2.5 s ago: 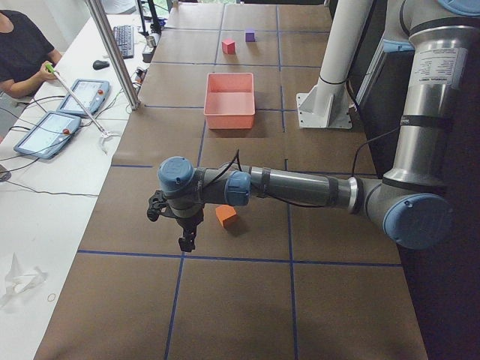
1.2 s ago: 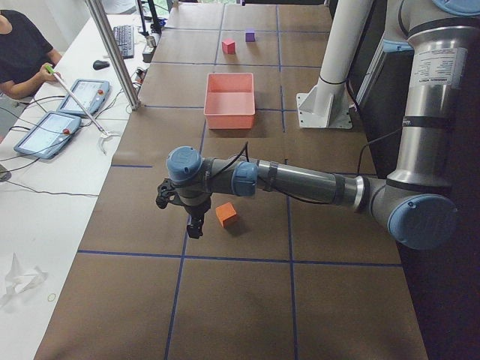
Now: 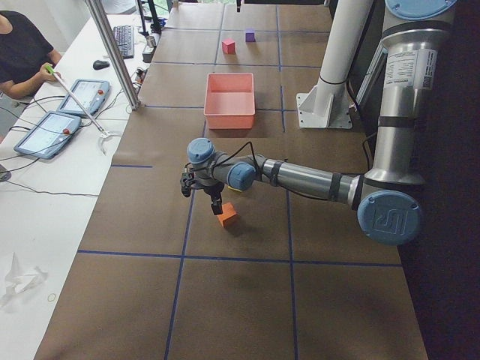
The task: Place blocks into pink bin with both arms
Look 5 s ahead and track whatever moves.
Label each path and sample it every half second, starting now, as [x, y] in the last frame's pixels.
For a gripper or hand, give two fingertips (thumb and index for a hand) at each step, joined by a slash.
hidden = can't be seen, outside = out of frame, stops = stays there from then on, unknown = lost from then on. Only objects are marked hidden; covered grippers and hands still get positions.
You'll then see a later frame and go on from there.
orange block: [227, 214] [227, 214] [226, 215] [225, 199] [224, 151] [223, 103] [234, 102] [245, 107] stops
robot's left gripper: [221, 213]/[220, 193] [229, 221]/[227, 202] [234, 225]/[232, 207] [229, 211]/[228, 199] [217, 157]/[215, 146] [230, 107]/[228, 98] [234, 103]/[232, 93] [234, 105]/[231, 90] stops
robot's right gripper: [238, 13]/[238, 7] [237, 13]/[237, 8] [237, 13]/[237, 7] [237, 13]/[237, 7] [235, 15]/[234, 11] [233, 24]/[233, 19] [230, 33]/[231, 27] [228, 42]/[228, 35] [229, 47]/[224, 40] [231, 46]/[224, 39] [233, 46]/[226, 41]

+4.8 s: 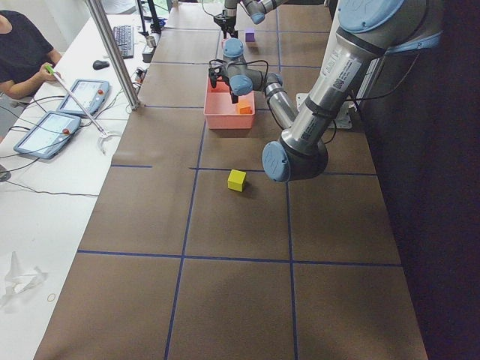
yellow block: [236, 180] [236, 180] [236, 180] [236, 180] [236, 180] [236, 180] [236, 180] [237, 180] [237, 181] [233, 151] [229, 121]
red block: hidden hidden hidden [221, 45] [228, 67] [239, 88] [243, 95] [243, 95] [243, 95] hidden hidden
human hand on the left: [49, 65]/[58, 74] [46, 63]/[53, 72] [42, 61]/[48, 71] [30, 51]/[36, 56] [2, 22]/[12, 12] [2, 22]/[11, 11] [9, 27]/[17, 20] [24, 42]/[31, 43] [39, 58]/[45, 65] outside outside
robot's left gripper: [234, 104]/[231, 88] [229, 112]/[226, 95] [230, 139]/[232, 122] [235, 170]/[244, 155] [230, 178]/[241, 163] [228, 180]/[237, 165] [227, 182]/[235, 167] [228, 187]/[234, 171] [231, 186]/[237, 171] [234, 173]/[236, 164] [228, 130]/[228, 120]
robot's right gripper: [233, 46]/[225, 40] [231, 47]/[226, 43] [228, 42]/[224, 38] [222, 44]/[221, 41] [231, 68]/[230, 65] [239, 80]/[238, 76] [237, 79]/[236, 73] [229, 70]/[230, 64] [217, 47]/[220, 43] [224, 30]/[229, 26] [236, 23]/[239, 17]

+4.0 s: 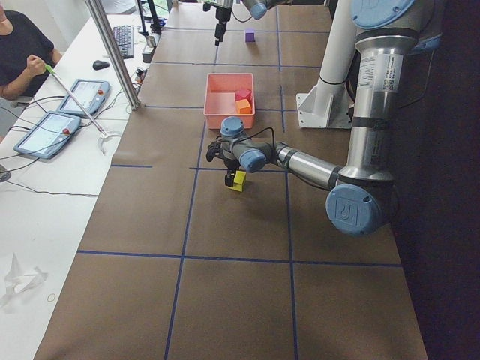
yellow block: [237, 181] [233, 151] [229, 121] [225, 100] [222, 97] [221, 105] [221, 113] [221, 115] [221, 115] [221, 115] hidden
robot's left gripper: [231, 186]/[237, 171] [234, 173]/[236, 164] [228, 130]/[228, 120] [225, 101]/[224, 91] [221, 102]/[221, 90] [219, 105]/[218, 88] [219, 105]/[218, 88] [219, 105]/[218, 88] [219, 102]/[218, 85] [213, 97]/[213, 78] [210, 114]/[210, 95]
robot's right gripper: [217, 47]/[220, 43] [224, 30]/[229, 26] [236, 23]/[239, 17] [245, 20]/[247, 13] [251, 20]/[253, 12] [253, 23]/[255, 15] [251, 27]/[252, 19] [249, 32]/[248, 25] [249, 34]/[248, 27] stops

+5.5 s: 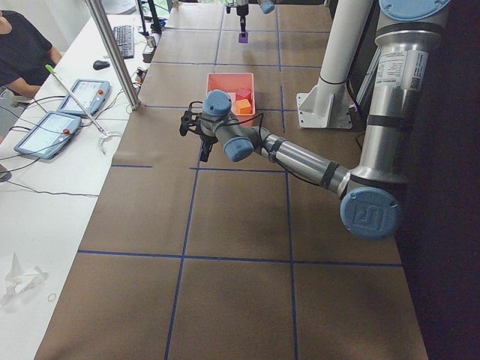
purple block: [243, 38] [237, 47] [231, 57] [228, 68] [227, 79] [227, 91] stops
robot's left gripper: [204, 157]/[209, 137] [200, 203]/[211, 184] [195, 235]/[208, 214] [188, 236]/[203, 215] [188, 236]/[202, 215] [189, 237]/[203, 216] [197, 237]/[209, 214] [197, 237]/[208, 214] [190, 235]/[201, 211] [188, 241]/[201, 217] [193, 254]/[204, 227]
robot's right gripper: [244, 37]/[244, 34] [234, 42]/[235, 39] [227, 56]/[230, 54] [233, 73]/[236, 70] [234, 81]/[238, 76] [228, 75]/[233, 69] [227, 53]/[233, 48] [234, 38]/[238, 32] [241, 16]/[241, 10] [246, 8]/[246, 2] [248, 3]/outside

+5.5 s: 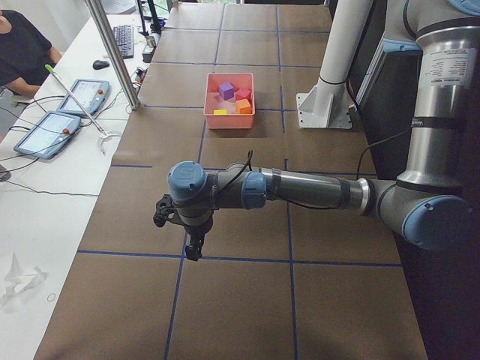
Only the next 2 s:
robot's left gripper: [199, 255]/[208, 228] [205, 252]/[213, 225] [214, 255]/[220, 228] [225, 258]/[231, 231] [224, 257]/[230, 230]

